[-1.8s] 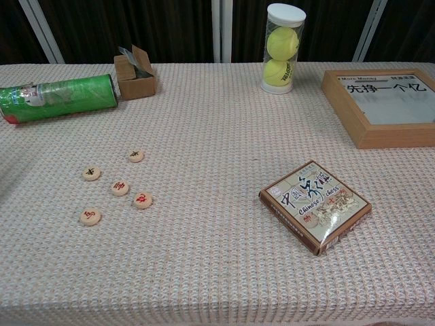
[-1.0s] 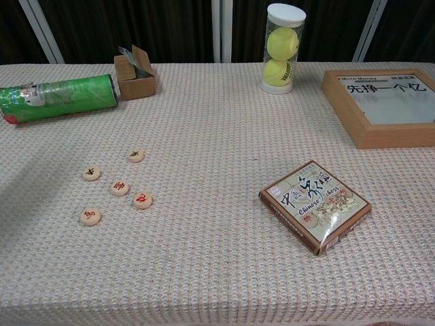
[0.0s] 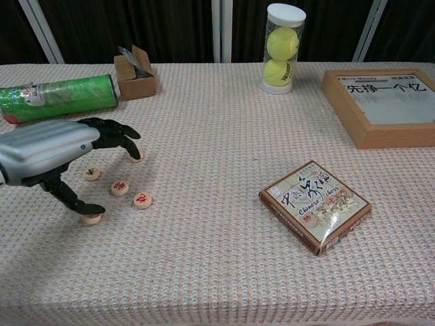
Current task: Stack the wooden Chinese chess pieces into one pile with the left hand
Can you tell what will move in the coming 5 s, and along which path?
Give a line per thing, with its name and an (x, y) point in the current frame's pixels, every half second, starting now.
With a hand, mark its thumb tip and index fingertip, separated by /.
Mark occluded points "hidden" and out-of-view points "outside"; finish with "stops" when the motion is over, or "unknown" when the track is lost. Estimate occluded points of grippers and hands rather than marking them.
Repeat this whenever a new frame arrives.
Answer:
wooden chess piece with red character: (120, 188) (120, 188) (120, 188) (119, 187) (109, 176) (92, 167) (89, 169) stops
left robot hand: (103, 211)/(138, 158) (108, 203)/(133, 166) (112, 197)/(129, 174) (114, 196)/(126, 180) (105, 185)/(114, 168) (88, 176)/(98, 160) (85, 177)/(94, 161) (85, 178)/(94, 163) (83, 178)/(95, 162) (82, 177)/(97, 158) (83, 169)/(100, 146)

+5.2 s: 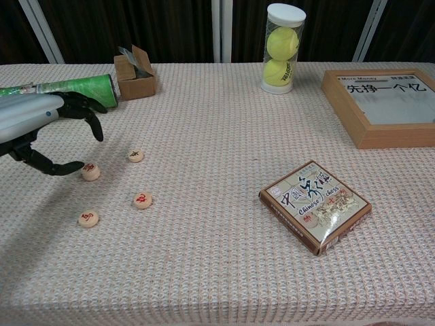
wooden chess piece with red character: (142, 200) (142, 200) (143, 199) (143, 199) (142, 200) (137, 196) (117, 181) (84, 167) (82, 165) (90, 166) (90, 166)
left robot hand: (83, 164)/(101, 140) (131, 211)/(152, 183) (133, 208)/(152, 182) (132, 210)/(148, 186) (136, 211)/(148, 192) (133, 205)/(143, 187) (113, 190)/(122, 172) (81, 175)/(88, 158) (79, 174)/(86, 157) (84, 175)/(92, 158) (80, 168)/(92, 147)

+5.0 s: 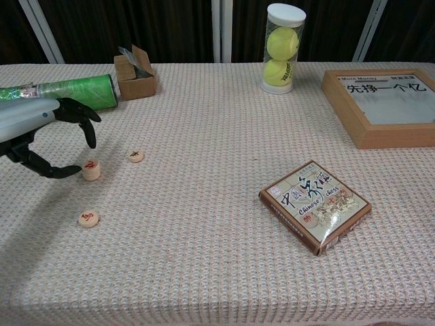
wooden chess piece with red character: (88, 219) (88, 219) (89, 219) (90, 217) (89, 217) (87, 214) (80, 192) (78, 163) (84, 160) stops
left robot hand: (80, 168)/(92, 147) (73, 211)/(92, 185) (84, 223)/(103, 202) (71, 228)/(91, 203) (82, 226)/(98, 204) (83, 225)/(95, 205) (77, 202)/(87, 182) (75, 172)/(84, 154) (81, 168)/(90, 152) (82, 169)/(91, 152) (82, 170)/(93, 151)

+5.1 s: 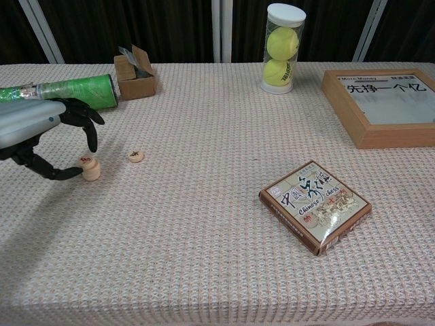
left robot hand: (82, 170)/(94, 151) (94, 175)/(119, 126) (108, 174)/(129, 127) (106, 173)/(126, 126) (102, 172)/(122, 126) (97, 171)/(118, 126) (94, 176)/(112, 135) (77, 183)/(94, 145) (75, 187)/(88, 153) (73, 191)/(86, 155) (88, 181)/(106, 140)

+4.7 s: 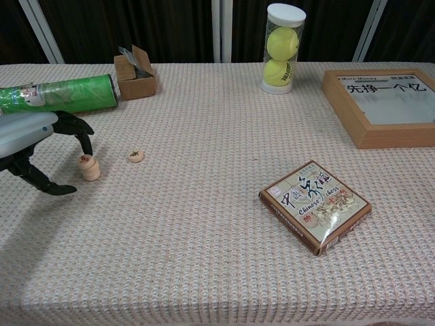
wooden chess piece with black character: (136, 156) (136, 156) (136, 156) (136, 156) (136, 156) (131, 152) (108, 141) (74, 155) (82, 155) stops
left robot hand: (75, 190)/(89, 156) (97, 175)/(118, 130) (124, 175)/(135, 139) (131, 168)/(139, 142) (136, 163)/(141, 145) (134, 161)/(135, 146) (110, 150)/(113, 134) (77, 164)/(81, 149) (84, 164)/(88, 149) stops

